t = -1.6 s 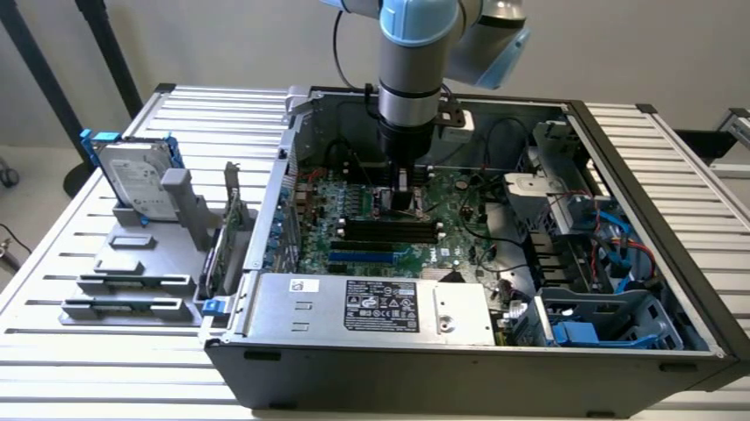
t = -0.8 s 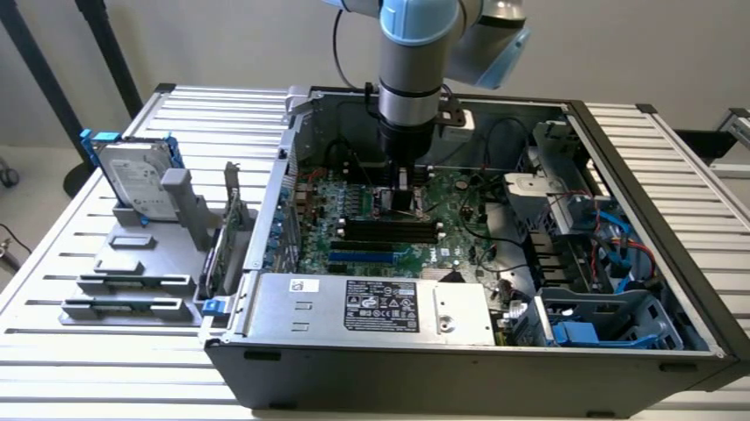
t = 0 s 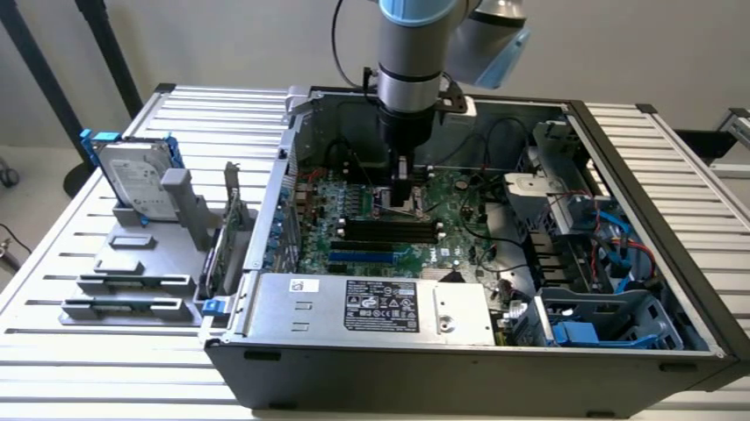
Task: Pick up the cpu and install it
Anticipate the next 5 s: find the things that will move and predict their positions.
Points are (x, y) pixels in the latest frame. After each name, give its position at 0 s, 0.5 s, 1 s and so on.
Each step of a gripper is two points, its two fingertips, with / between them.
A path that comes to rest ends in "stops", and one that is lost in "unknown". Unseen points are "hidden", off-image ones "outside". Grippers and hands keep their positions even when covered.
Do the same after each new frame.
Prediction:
gripper: (397, 205)/(397, 181) (389, 198)/(389, 181) (376, 190)/(376, 183) (366, 185)/(366, 185) (365, 185)/(366, 185) (365, 185)/(365, 185) (365, 185)/(366, 185) (366, 186)/(366, 186) (369, 186)/(369, 186) (377, 187)/(377, 187) (392, 186)/(392, 186)

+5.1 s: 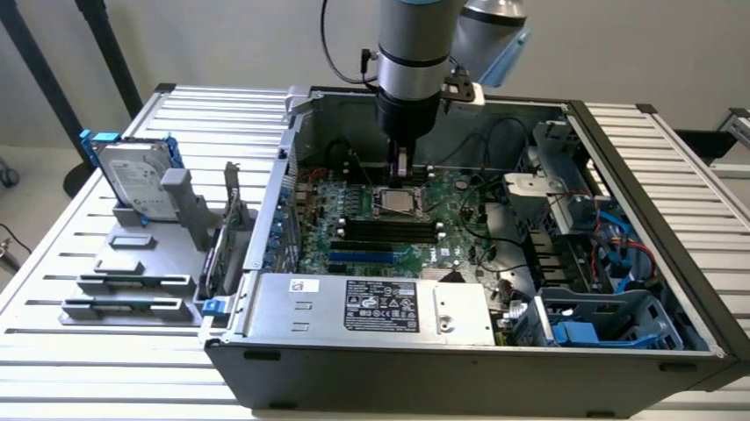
gripper: (395, 186)/(395, 185) (410, 180)/(410, 180) (426, 175)/(426, 175) (442, 173)/(442, 173) (457, 173)/(457, 173) (471, 175)/(471, 174) (474, 179)/(474, 179) (473, 183)/(473, 183) (469, 185)/(469, 185) (462, 185)/(462, 185) (452, 183)/(452, 183)

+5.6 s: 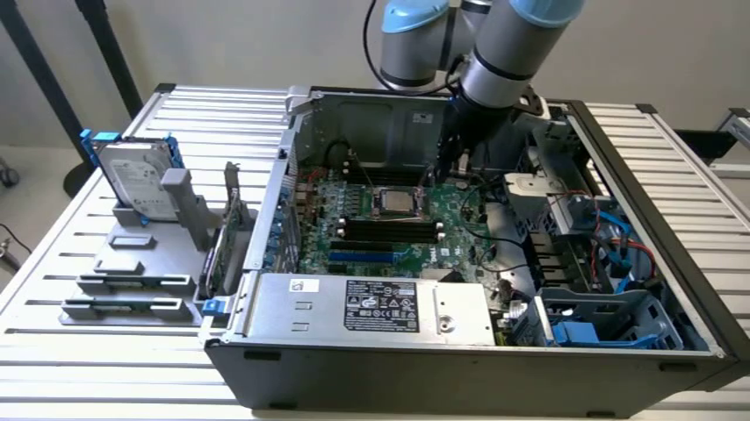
metal socket locking lever: (431, 194) (425, 192) (419, 192) (415, 192) (406, 195) (402, 199) (399, 204) (398, 208) (397, 212) stops
gripper: (437, 180)/(437, 180) (423, 178)/(423, 178) (413, 176)/(413, 176) (403, 175)/(403, 175) (388, 178)/(388, 178) (377, 184)/(377, 183) (376, 189)/(376, 189) (376, 193)/(376, 193) stops

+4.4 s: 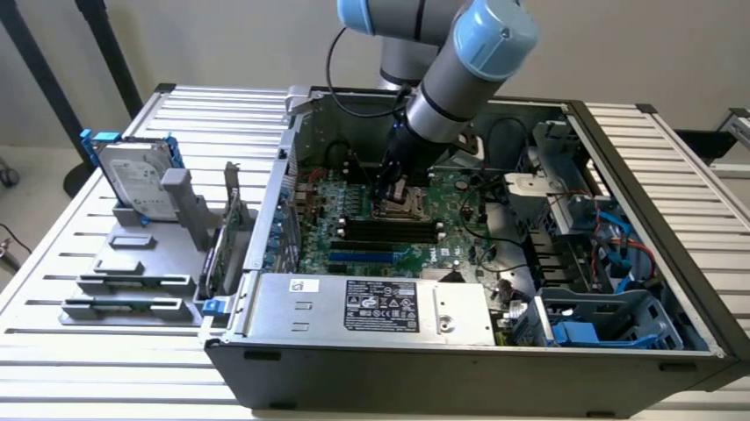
gripper: (375, 198)/(375, 198) (375, 196)/(375, 196) (369, 193)/(369, 193) (358, 190)/(358, 190) (354, 188)/(354, 188) (354, 188)/(354, 188) (354, 188)/(354, 188) (352, 186)/(352, 186) (348, 183)/(348, 182) stops

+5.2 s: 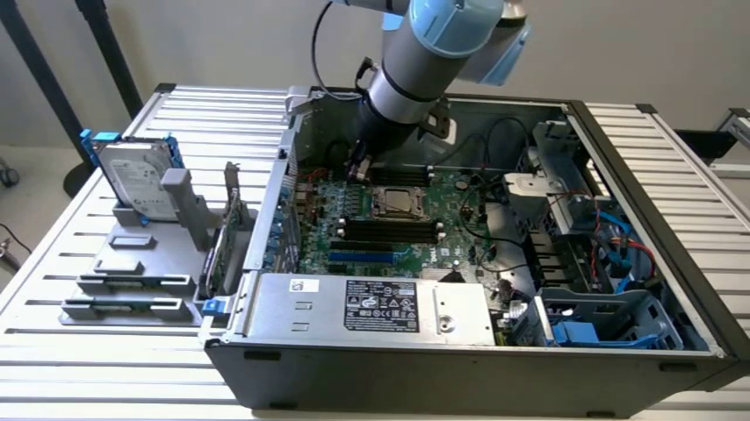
gripper: (349, 177)/(349, 176) (348, 172)/(348, 172) (343, 171)/(343, 171) (342, 169)/(342, 169) (345, 167)/(345, 167) (348, 166)/(348, 165) (350, 165)/(350, 164) (347, 164)/(347, 164) (345, 164)/(345, 163) (345, 160)/(346, 160) (348, 158)/(348, 157)

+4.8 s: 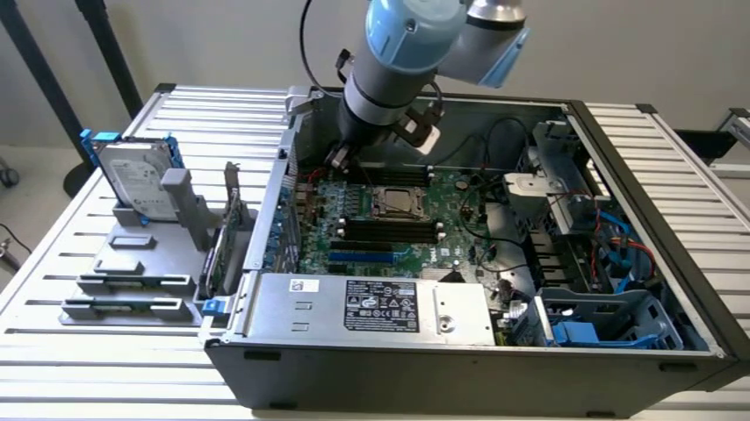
hooked metal socket lever: (363, 170) (364, 169) (366, 169) (367, 169) (368, 168) (374, 170) (380, 172) (386, 174) stops
gripper: (347, 158)/(347, 158) (350, 157)/(351, 157) (353, 157)/(353, 156) (355, 156)/(355, 156) (357, 156)/(357, 156) (362, 157)/(362, 157) (369, 159)/(369, 158) (378, 161)/(379, 160) (381, 165)/(381, 164) (381, 168)/(381, 168) (380, 171)/(380, 171)

